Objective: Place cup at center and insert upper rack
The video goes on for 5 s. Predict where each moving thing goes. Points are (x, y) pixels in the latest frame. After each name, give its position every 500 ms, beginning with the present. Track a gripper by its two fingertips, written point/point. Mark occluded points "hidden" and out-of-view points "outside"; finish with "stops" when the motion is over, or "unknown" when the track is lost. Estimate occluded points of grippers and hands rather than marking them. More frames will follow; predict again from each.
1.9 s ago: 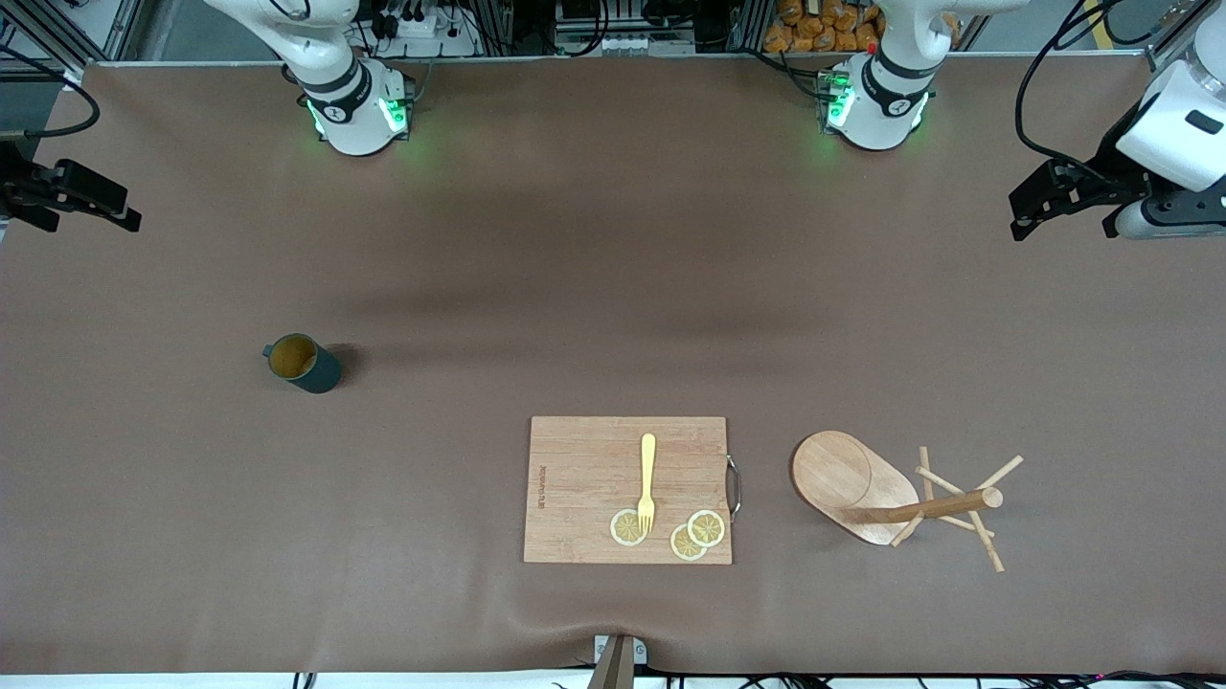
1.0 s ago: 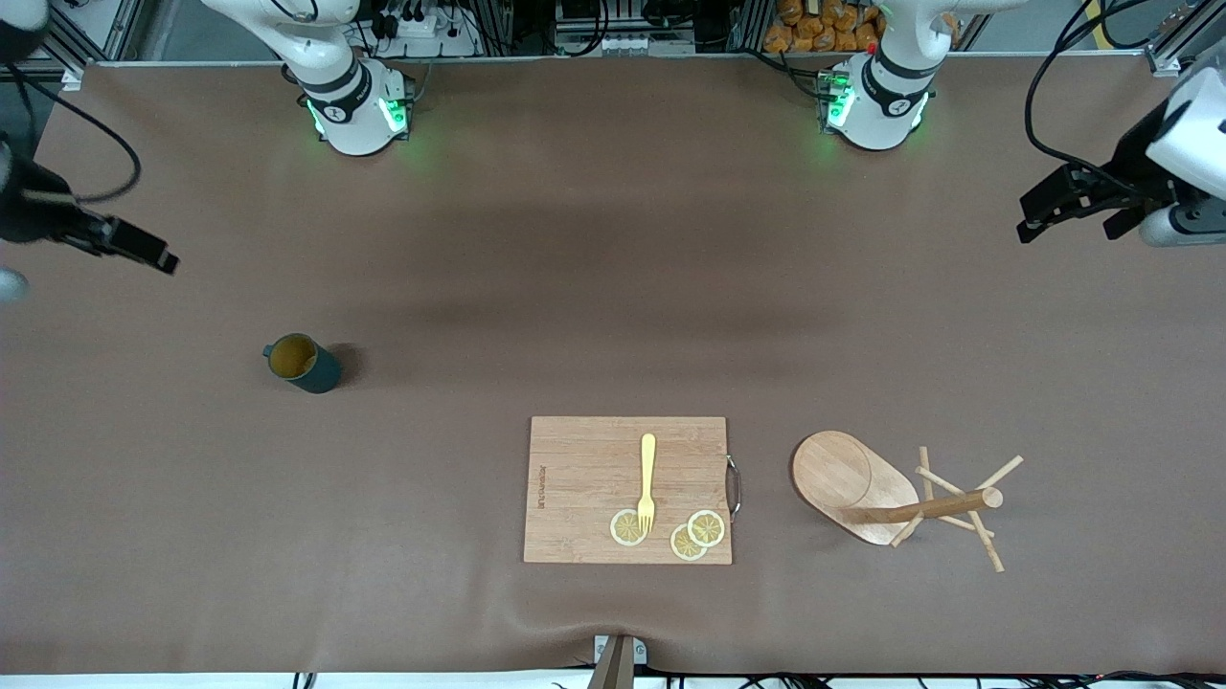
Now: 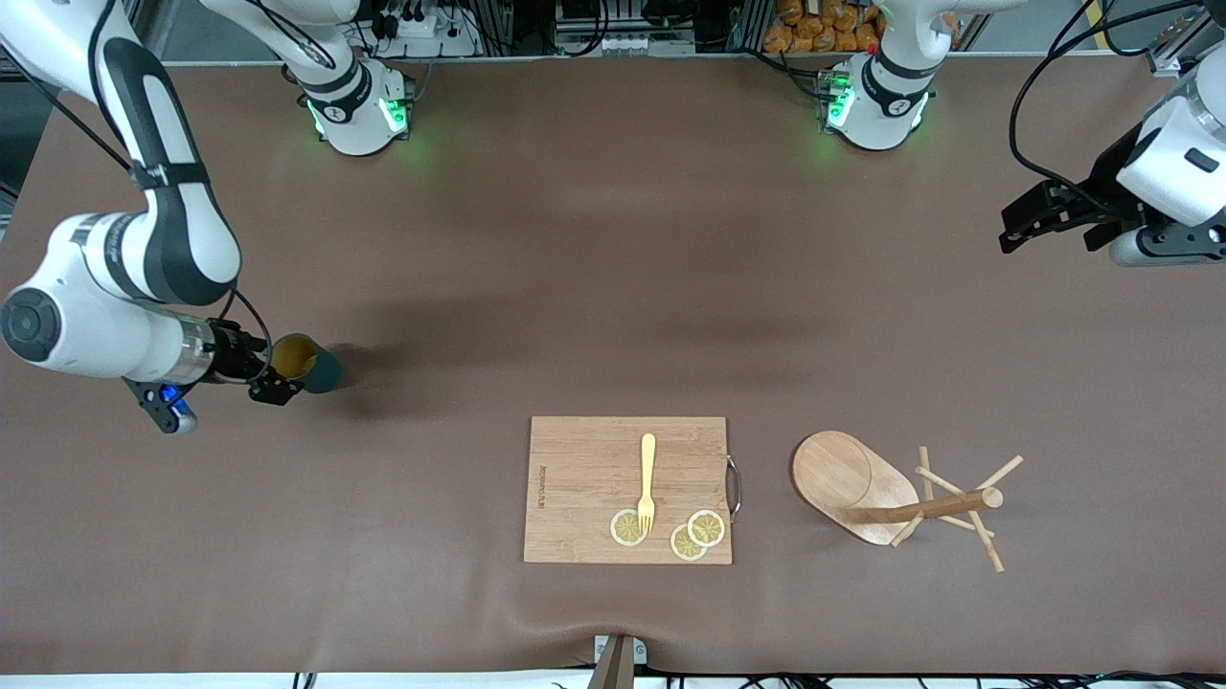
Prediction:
dark teal mug: (303, 364) (303, 364) (303, 364) (303, 365) (304, 371) (391, 341) (469, 309) (547, 278) (625, 247) (631, 250) (633, 256)
robot's left gripper: (1006, 247)/(1083, 244) (1001, 246)/(1079, 244) (997, 245)/(1075, 244) (997, 245)/(1075, 244) (997, 245)/(1075, 244) (996, 245)/(1074, 244) (994, 251)/(1072, 250) (988, 265)/(1064, 263) (984, 269)/(1061, 268) (975, 290)/(1049, 289) (963, 305)/(1036, 305)
robot's right gripper: (264, 347)/(297, 386) (290, 359)/(320, 397) (297, 366)/(319, 394) (309, 378)/(310, 380) (311, 382)/(313, 383) (396, 353)/(398, 355) (509, 301)/(511, 302) (591, 263)/(593, 265) (636, 265)/(637, 267) (656, 257)/(657, 259) (651, 266)/(653, 267)

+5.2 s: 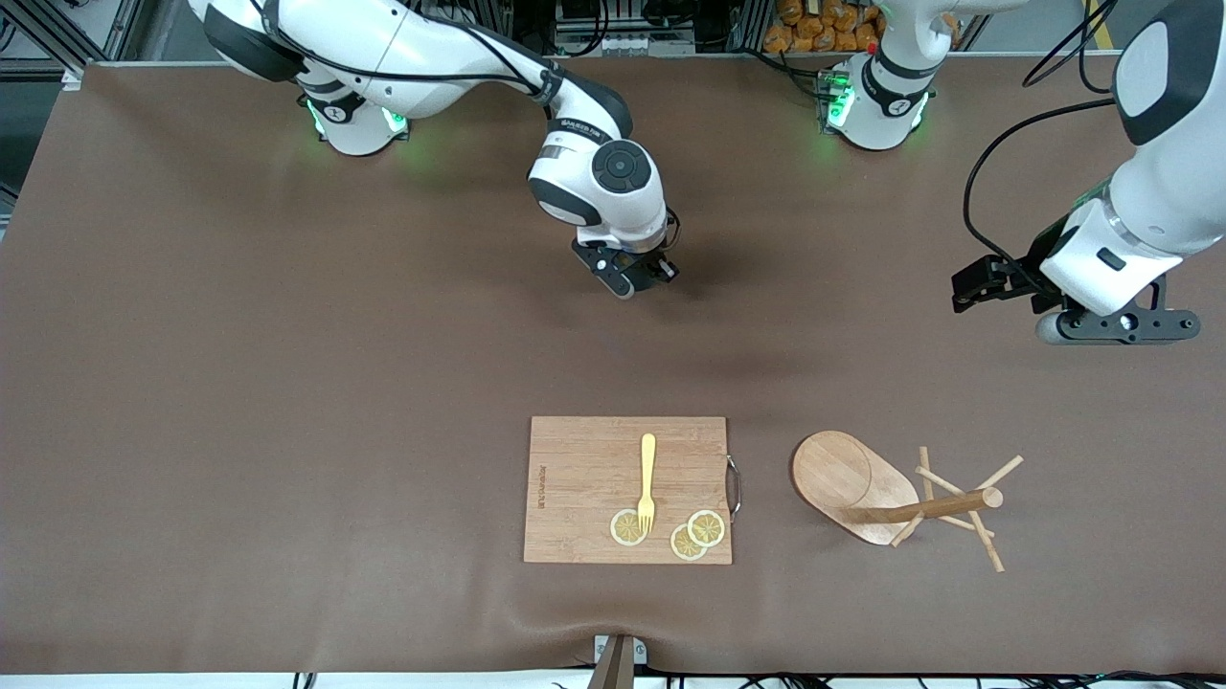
robot's left gripper: (958, 307)/(1031, 307) (954, 307)/(1027, 306) (898, 291)/(966, 274) (817, 272)/(876, 238) (739, 268)/(794, 228) (656, 278)/(700, 232) (599, 269)/(636, 224) (548, 264)/(576, 223) (540, 259)/(568, 221) (549, 261)/(574, 225) (566, 262)/(589, 227)
robot's right gripper: (648, 266)/(653, 271) (638, 259)/(667, 287) (615, 249)/(653, 283) (545, 268)/(592, 296) (422, 296)/(478, 316) (312, 294)/(373, 309) (197, 295)/(262, 298) (144, 290)/(211, 287) (119, 274)/(190, 270) (103, 258)/(174, 255) (93, 257)/(164, 254)

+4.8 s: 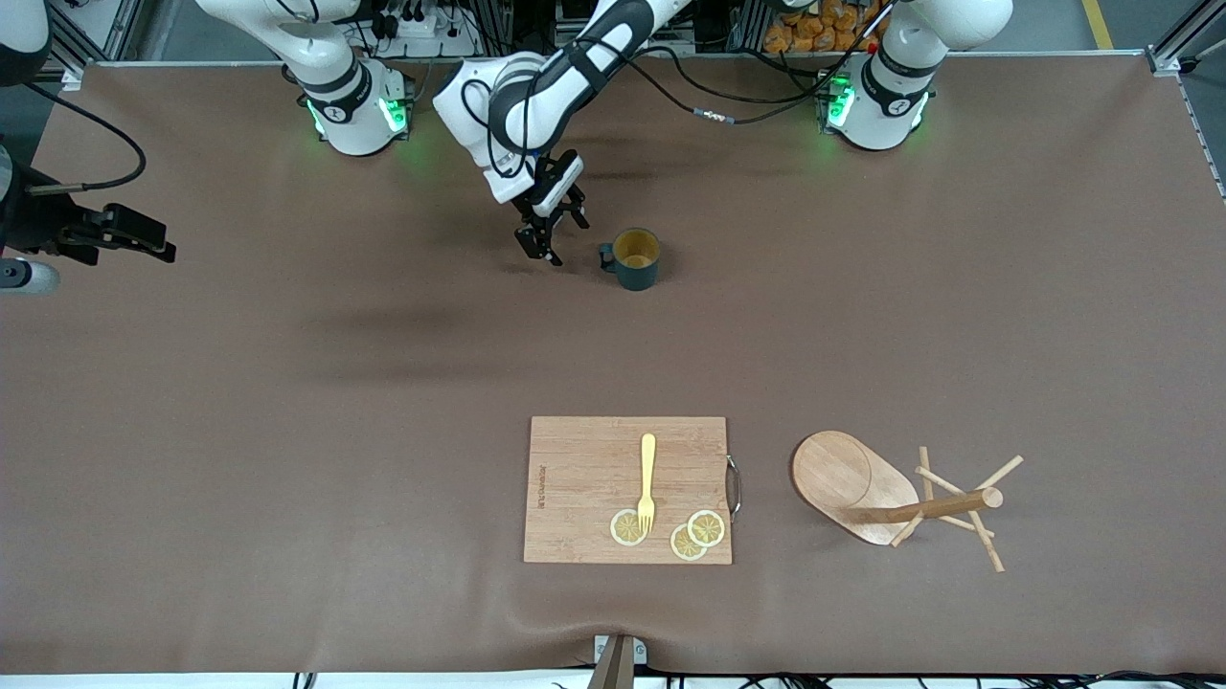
dark teal mug: (634, 258) (634, 258) (634, 258) (634, 258) (634, 258) (634, 258) (639, 263) (649, 272) (660, 281) (706, 304) (788, 341)
robot's left gripper: (558, 261)/(582, 226) (584, 259)/(603, 222) (596, 268)/(613, 231) (603, 271)/(616, 237) (606, 266)/(615, 237) (611, 261)/(615, 245) (604, 257)/(606, 248) (591, 259)/(594, 249) (598, 258)/(601, 247) (668, 280)/(673, 267) (758, 319)/(763, 304)

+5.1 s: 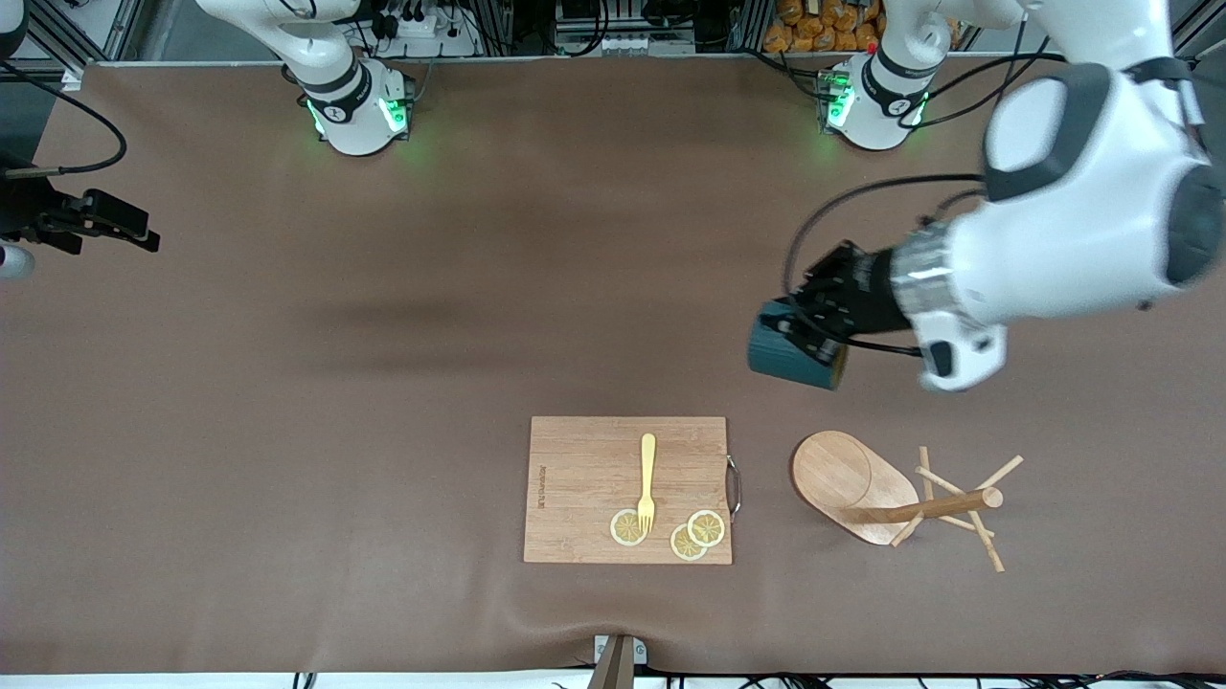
dark teal mug: (799, 346) (857, 384) (876, 412) (886, 429) (895, 445) (904, 460) (912, 469) (911, 473) (910, 477) stops
robot's left gripper: (773, 324)/(778, 310) (839, 359)/(842, 344) (878, 390)/(879, 375) (890, 415)/(890, 400) (914, 429)/(912, 414) (921, 441)/(919, 426) (925, 449)/(922, 435) (927, 452)/(923, 439) (923, 455)/(919, 442) (928, 456)/(924, 443) (932, 459)/(928, 446)

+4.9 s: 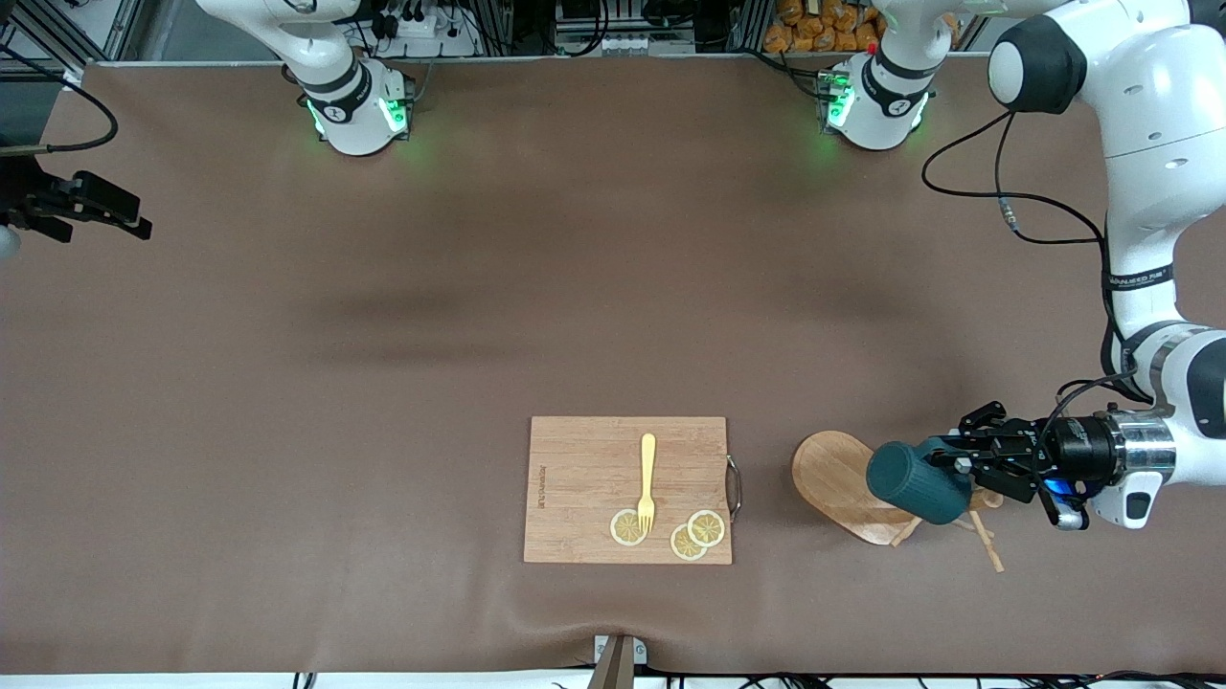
robot's left gripper: (934, 459)/(930, 446) (930, 460)/(926, 447) (930, 461)/(925, 446) (947, 482)/(930, 429) (976, 486)/(953, 417) (1017, 471)/(987, 398) (1043, 437)/(1012, 365) (1025, 370)/(1009, 312) (920, 314)/(948, 272) (864, 290)/(923, 256) (881, 295)/(951, 271)

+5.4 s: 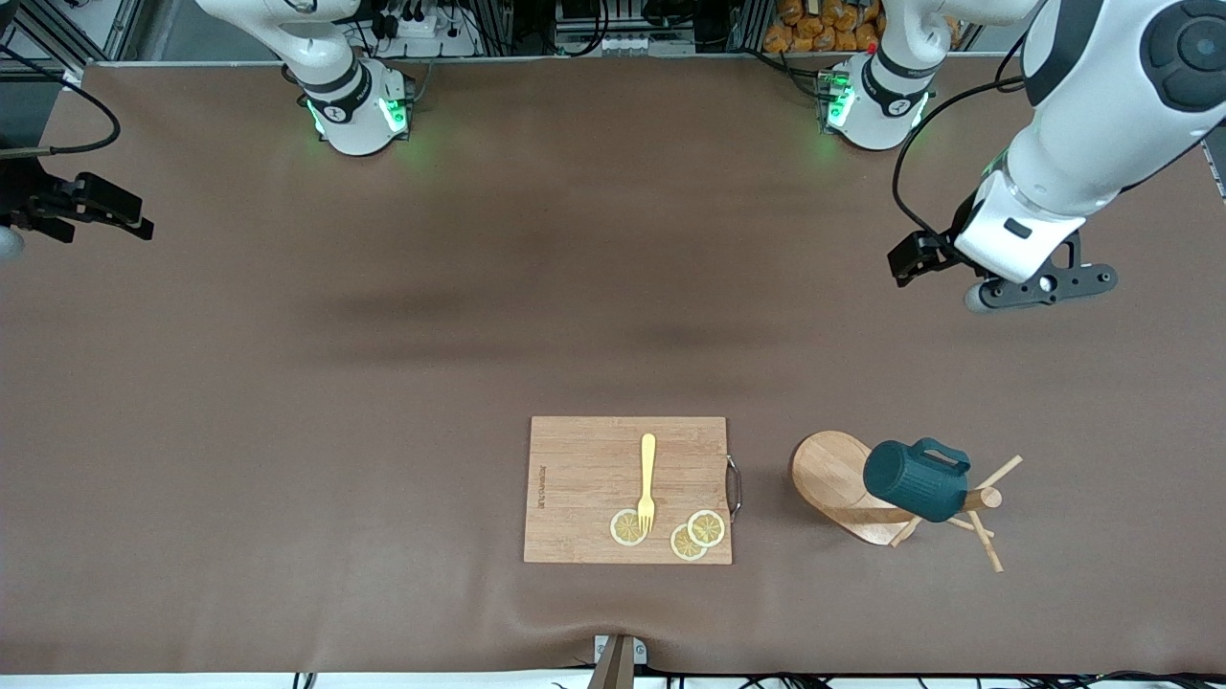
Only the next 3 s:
robot's left gripper: (900, 280)/(972, 270) (932, 270)/(1004, 265) (974, 266)/(1052, 272) (1009, 262)/(1097, 266) (1021, 291)/(1108, 293) (1031, 290)/(1118, 291) (1020, 263)/(1103, 261)

